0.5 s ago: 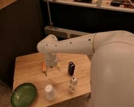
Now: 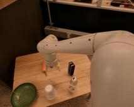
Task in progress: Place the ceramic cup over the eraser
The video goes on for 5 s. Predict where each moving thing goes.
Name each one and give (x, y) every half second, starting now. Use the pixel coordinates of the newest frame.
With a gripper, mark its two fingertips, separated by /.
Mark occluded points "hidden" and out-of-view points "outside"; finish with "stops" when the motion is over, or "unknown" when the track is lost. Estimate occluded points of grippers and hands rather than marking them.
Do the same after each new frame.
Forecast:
white ceramic cup: (50, 92) (50, 92) (50, 92) (50, 92) (50, 92) (50, 92) (50, 92) (50, 92) (50, 92) (51, 89) (56, 77)
robot's right gripper: (46, 70)/(59, 69) (46, 70)/(59, 69) (46, 70)/(59, 69) (46, 70)/(59, 69) (45, 74)/(58, 72) (39, 88)/(54, 86) (41, 92)/(55, 89) (41, 90)/(55, 87) (44, 89)/(51, 87) (50, 86)/(51, 86) (55, 73)/(56, 73)

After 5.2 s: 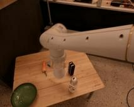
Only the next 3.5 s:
white ceramic cup: (59, 70) (65, 65) (72, 59) (78, 54) (75, 56) (73, 59) (72, 61) (71, 62)
robot's right gripper: (59, 66)/(60, 66) (75, 51)/(76, 51) (82, 48)/(83, 48) (79, 49)/(80, 49) (76, 51)/(77, 52) (74, 54)/(75, 54) (73, 56)/(74, 56) (67, 58)/(77, 59)

